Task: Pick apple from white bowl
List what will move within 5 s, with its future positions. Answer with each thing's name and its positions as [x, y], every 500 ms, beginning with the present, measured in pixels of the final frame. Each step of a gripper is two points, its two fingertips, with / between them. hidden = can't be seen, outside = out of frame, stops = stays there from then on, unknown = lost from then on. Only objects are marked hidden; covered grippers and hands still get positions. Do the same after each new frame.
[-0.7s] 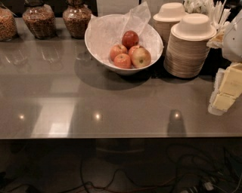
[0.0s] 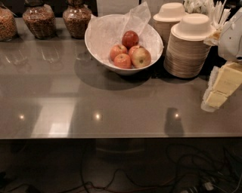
robot gripper with yellow fingers: [207, 109]/[206, 41] [185, 95]/[197, 32] [167, 82]/[184, 25] [152, 71]/[169, 20] [136, 59]/[154, 15] [137, 58]/[155, 15] [135, 58]/[153, 19] [137, 58]/[154, 25] [137, 62]/[154, 31] [135, 65]/[151, 36] [134, 66]/[149, 39]

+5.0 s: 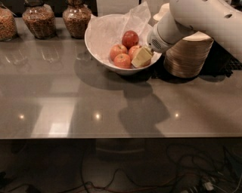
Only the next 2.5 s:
large yellow-red apple: [141, 58] [141, 57] [141, 57] [141, 57] [143, 56] [141, 49]
robot gripper with yellow fingers: [134, 66]/[149, 39] [134, 67]/[148, 43] [134, 68]/[147, 46] [134, 68]/[147, 48] [136, 67]/[147, 49] [136, 60]/[146, 42]

